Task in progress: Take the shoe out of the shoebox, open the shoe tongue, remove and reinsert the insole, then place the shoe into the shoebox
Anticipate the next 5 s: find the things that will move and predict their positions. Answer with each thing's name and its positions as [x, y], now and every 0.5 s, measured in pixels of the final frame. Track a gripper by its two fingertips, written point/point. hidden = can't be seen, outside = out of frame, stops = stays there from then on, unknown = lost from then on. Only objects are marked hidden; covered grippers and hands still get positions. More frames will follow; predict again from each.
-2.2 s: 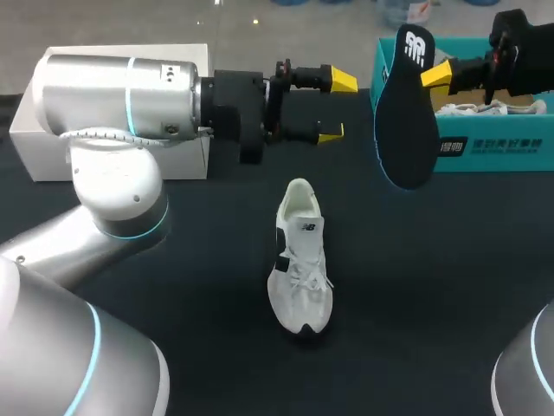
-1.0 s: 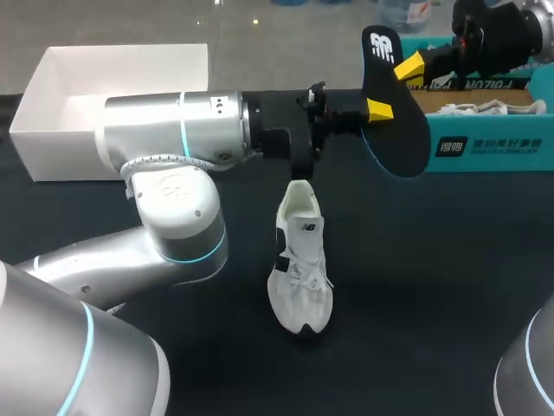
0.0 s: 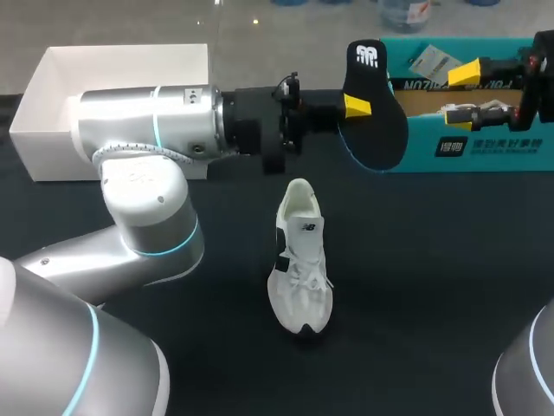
black and blue insole: [372, 107] [364, 110] [361, 111] [362, 110] [366, 106] [366, 102] [362, 101] [355, 108] [353, 118] [354, 133] [357, 143]
robot's left gripper: [370, 110]/[369, 114] [360, 111]/[359, 115] [359, 111]/[359, 115] [359, 112]/[358, 115] [363, 98]/[363, 103] [358, 102]/[358, 106] [359, 100]/[359, 104] [353, 98]/[353, 100] [349, 102]/[349, 102] [350, 115]/[351, 114] [353, 119]/[353, 117]
robot's right gripper: [447, 82]/[445, 117] [451, 84]/[448, 119] [452, 83]/[448, 120] [445, 86]/[440, 127] stops

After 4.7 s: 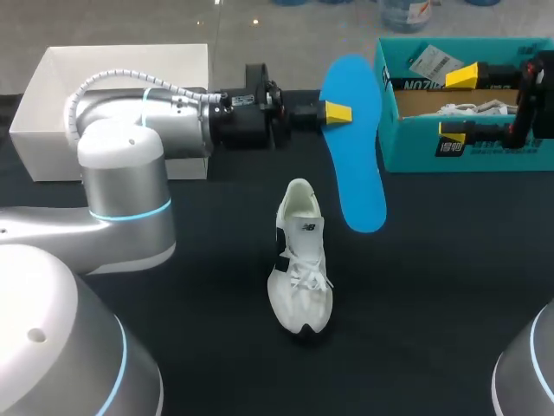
black and blue insole: [354, 140] [359, 144] [364, 148] [369, 153] stops
robot's left gripper: [350, 118]/[351, 116] [358, 124]/[359, 121] [361, 128]/[361, 125] stops
robot's right gripper: [445, 85]/[439, 126] [444, 85]/[439, 127] [417, 75]/[434, 120] [401, 66]/[439, 107] [382, 69]/[436, 91] [361, 73]/[421, 84] [345, 91]/[407, 95] [341, 100]/[405, 103] stops

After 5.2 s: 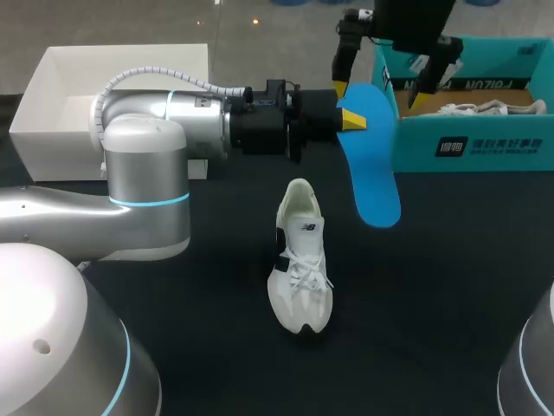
black and blue insole: [369, 153] [369, 153] [369, 153] [369, 153] [369, 153] [369, 153] [366, 143] [362, 127] [361, 117] [358, 116] [356, 116]
robot's left gripper: [365, 128]/[365, 125] [365, 128]/[365, 125] [365, 128]/[365, 125] [365, 128]/[365, 125] [365, 128]/[365, 125] [365, 128]/[365, 125] [364, 127]/[364, 124] [358, 108]/[358, 107] [359, 107]/[359, 107] [358, 119]/[358, 122] [353, 118]/[353, 122]
robot's right gripper: [341, 97]/[403, 105] [373, 105]/[428, 123] [394, 93]/[434, 115] [409, 102]/[428, 133] [429, 115]/[422, 151] [421, 116]/[416, 152] stops

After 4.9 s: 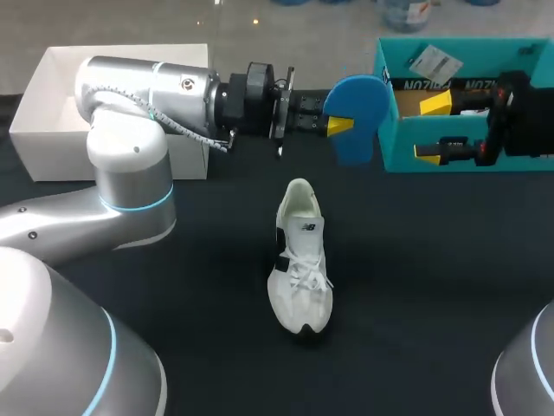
black and blue insole: [356, 116] [356, 114] [356, 119] [356, 124] [359, 127] [366, 127] [373, 127] [377, 126] [377, 126] [379, 125] [387, 122]
robot's left gripper: [353, 118]/[353, 122] [353, 115]/[352, 119] [353, 112]/[352, 116] [355, 121]/[355, 125] [352, 132]/[352, 135] [360, 133]/[359, 136] [371, 128]/[370, 131] [376, 129]/[376, 131] [376, 128]/[375, 131] [372, 120]/[370, 134] [343, 101]/[335, 137]
robot's right gripper: [420, 112]/[415, 150] [420, 113]/[415, 150] [420, 112]/[415, 149] [419, 112]/[415, 149] [420, 109]/[415, 146] [404, 101]/[402, 138] [387, 108]/[386, 140] [382, 120]/[382, 137] [382, 126]/[381, 132] [381, 129]/[381, 131] [390, 127]/[390, 129]

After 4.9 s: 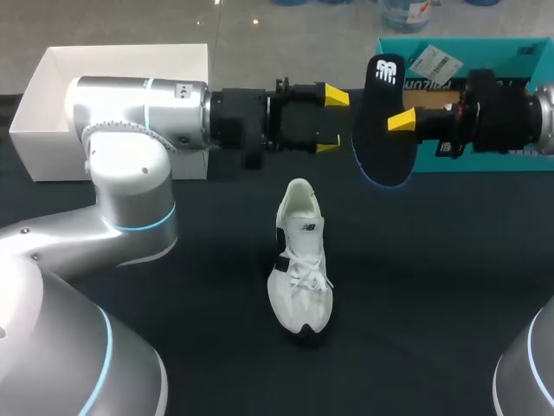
black and blue insole: [384, 124] [399, 115] [391, 103] [377, 87] [362, 70] [355, 65] [348, 59] [347, 62] [334, 72] [313, 92] [304, 102]
robot's left gripper: [350, 104]/[344, 139] [310, 100]/[299, 136] [260, 94]/[246, 130] [206, 91]/[190, 123] [178, 88]/[161, 120] stops
robot's right gripper: [387, 127]/[387, 129] [403, 121]/[403, 123] [397, 107]/[397, 109] [380, 91]/[381, 93] [368, 75]/[369, 77] [358, 72]/[359, 73] [352, 60]/[353, 62] [352, 60]/[352, 61] [342, 78]/[343, 79] [316, 107]/[317, 108] [311, 108]/[312, 109]

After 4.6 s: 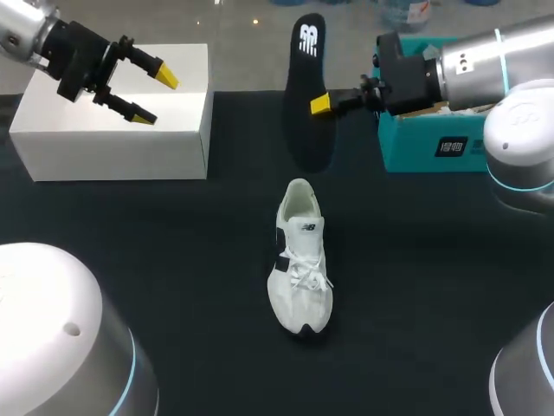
black and blue insole: [308, 96] [303, 103] [297, 110] [289, 122] [280, 140] [280, 150] [283, 148] [285, 148] [289, 149] [299, 149] [300, 164]
robot's right gripper: [313, 108]/[314, 109] [312, 110]/[313, 111] [305, 113]/[306, 113] [293, 138]/[294, 138] [283, 155]/[284, 155] [283, 167]/[283, 167] [291, 154]/[292, 154] [287, 166]/[287, 166] [291, 163]/[292, 163] [302, 164]/[302, 163] [303, 180]/[303, 180]

